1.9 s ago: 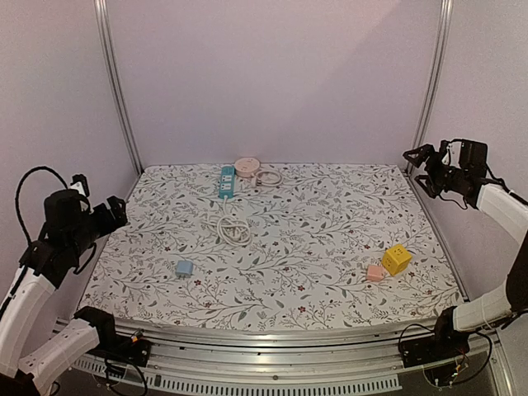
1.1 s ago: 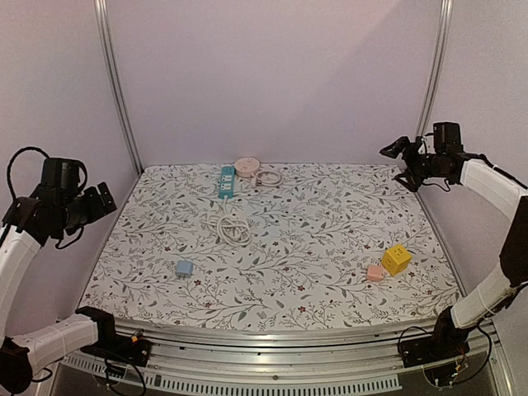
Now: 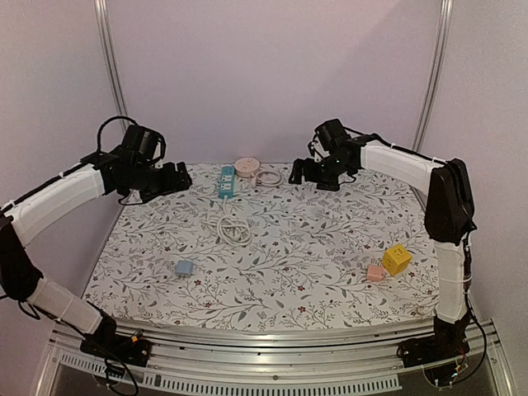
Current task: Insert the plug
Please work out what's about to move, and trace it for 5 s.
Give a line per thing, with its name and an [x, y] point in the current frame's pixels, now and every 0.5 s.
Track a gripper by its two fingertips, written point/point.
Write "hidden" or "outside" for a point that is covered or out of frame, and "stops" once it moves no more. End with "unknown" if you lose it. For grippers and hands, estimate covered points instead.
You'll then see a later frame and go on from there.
pink round power socket: [247, 167] [247, 167] hidden hidden hidden [247, 167] [248, 167] [250, 170] [255, 184] [270, 199] [280, 214]
robot's left gripper: [162, 190]/[190, 182] [222, 168]/[245, 167] [247, 176]/[268, 176] [248, 181]/[266, 176] [243, 179]/[257, 170] [251, 180]/[263, 168] [256, 179]/[262, 173] [257, 182]/[260, 180] [259, 187]/[263, 185] [274, 200]/[278, 200] [285, 225]/[290, 226]
robot's right gripper: [290, 181]/[317, 187] [314, 196]/[343, 201] [316, 207]/[345, 211] [314, 218]/[343, 221] [314, 223]/[342, 224] [314, 223]/[342, 223] [318, 223]/[346, 223] [318, 224]/[346, 224] [318, 223]/[346, 224] [318, 217]/[346, 218] [331, 193]/[361, 196]

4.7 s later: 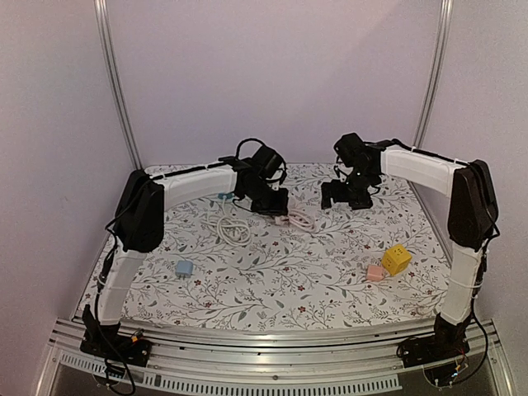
pink round power socket: [278, 206] [281, 221] [284, 236] [285, 242] stops
yellow cube plug adapter: [396, 259] [396, 259] [396, 259] [396, 259] [396, 259] [396, 259] [396, 259] [395, 260] [392, 250] [375, 221] [345, 195]
robot's left gripper: [282, 213]/[286, 213] [286, 240]/[291, 241] [281, 248]/[288, 252] [266, 214]/[295, 230] [211, 209]/[243, 227] [202, 217]/[232, 233] [210, 223]/[238, 240] [211, 225]/[238, 240] [217, 219]/[244, 235] [215, 206]/[241, 228] [216, 195]/[235, 230]
robot's right gripper: [324, 207]/[353, 208] [331, 184]/[361, 188] [334, 175]/[364, 182] [334, 175]/[364, 183] [344, 217]/[375, 227] [380, 230]/[410, 244] [387, 238]/[416, 252] [388, 249]/[410, 262] [390, 248]/[406, 257] [372, 205]/[388, 214] [341, 185]/[356, 192]

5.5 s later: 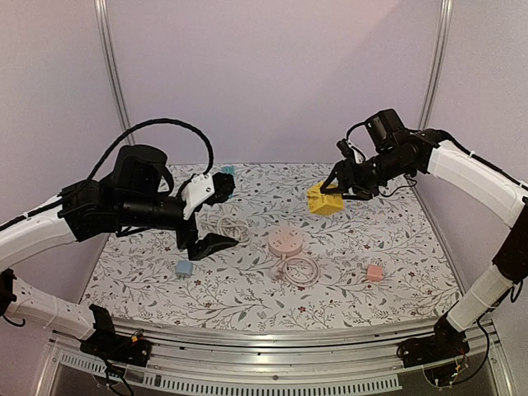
yellow cube plug adapter: [324, 199] [312, 199] [305, 198] [297, 197] [294, 200] [292, 201] [282, 196] [268, 168] [269, 161] [273, 164] [274, 164]
robot's left gripper: [227, 200]/[237, 243] [255, 195]/[263, 237] [267, 187]/[276, 228] [272, 175]/[283, 216] [280, 181]/[290, 218] [286, 187]/[293, 213] [274, 187]/[283, 213] [253, 153]/[265, 175] [254, 149]/[264, 172] [260, 152]/[269, 176] [262, 153]/[270, 178]
robot's right gripper: [322, 191]/[336, 196] [309, 193]/[322, 198] [303, 190]/[316, 196] [296, 188]/[309, 194] [292, 191]/[306, 197] [292, 192]/[306, 198] [285, 180]/[308, 192] [285, 155]/[295, 176] [286, 150]/[285, 178] [287, 147]/[284, 175] [281, 152]/[280, 183]

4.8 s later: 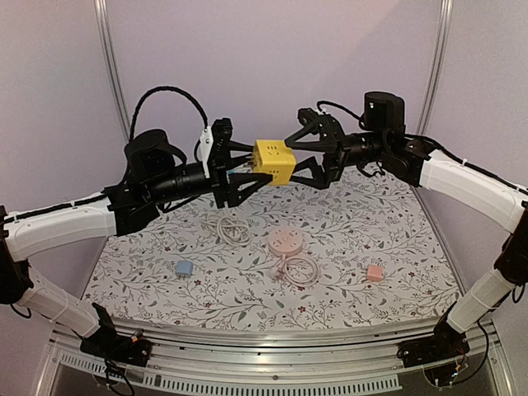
yellow cube plug adapter: [274, 162] [274, 167] [269, 159] [274, 160] [277, 162] [278, 164] [278, 164] [283, 164] [283, 184] [284, 196] [278, 225]
robot's left gripper: [261, 151]/[270, 175] [262, 155]/[270, 180] [256, 148]/[265, 173] [260, 146]/[269, 171] [264, 148]/[273, 174] [266, 152]/[275, 178] [259, 152]/[277, 190] [209, 163]/[232, 196] [167, 188]/[199, 206] [137, 209]/[170, 224] [129, 210]/[162, 224]
robot's right gripper: [286, 146]/[283, 177] [280, 154]/[279, 185] [279, 155]/[278, 186] [280, 152]/[277, 182] [278, 152]/[276, 178] [276, 155]/[274, 178] [276, 157]/[275, 179] [279, 152]/[287, 167] [274, 181]/[291, 186] [274, 197]/[293, 198] [267, 224]/[287, 222]

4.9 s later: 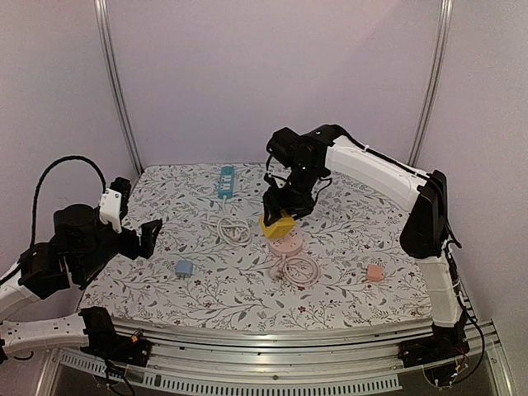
yellow cube plug adapter: [277, 224] [280, 233] [280, 234] [284, 236] [284, 231] [284, 235] [286, 235] [289, 234] [291, 232] [291, 228] [291, 227]
robot's left gripper: [129, 210]/[162, 223] [132, 211]/[164, 227] [138, 214]/[168, 234] [146, 219]/[175, 242] [146, 219]/[175, 243] [147, 219]/[175, 243] [146, 219]/[175, 243] [146, 219]/[175, 243] [144, 218]/[174, 241] [146, 219]/[175, 242] [162, 207]/[192, 232]
robot's right gripper: [267, 223]/[287, 221] [271, 233]/[290, 229] [273, 233]/[289, 224] [281, 239]/[295, 232] [277, 231]/[291, 226] [278, 235]/[292, 230] [280, 235]/[294, 230] [283, 235]/[297, 229] [285, 234]/[301, 227] stops

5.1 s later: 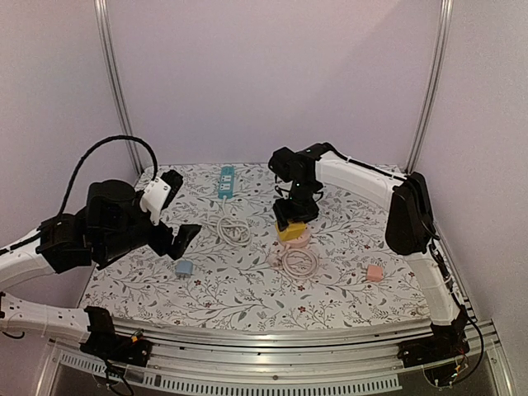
pink round power socket: [294, 235] [323, 239] [332, 240] stops
yellow cube plug adapter: [290, 227] [319, 230] [327, 230] [327, 229] [326, 229] [326, 230] [328, 231] [328, 231] stops
robot's left gripper: [169, 203]/[200, 228] [193, 204]/[222, 230] [192, 202]/[221, 227] [191, 207]/[219, 230] [195, 210]/[223, 234] [192, 211]/[220, 232] [182, 213]/[210, 230] [182, 216]/[211, 232] [196, 217]/[225, 240] [226, 216]/[250, 245] [246, 216]/[270, 243]
robot's right gripper: [285, 233]/[303, 228] [309, 235]/[328, 231] [320, 236]/[339, 231] [319, 235]/[338, 232] [317, 237]/[337, 233] [316, 238]/[336, 235] [317, 240]/[337, 240] [317, 238]/[337, 239] [312, 235]/[343, 236] [317, 201]/[348, 205] [319, 209]/[351, 218]

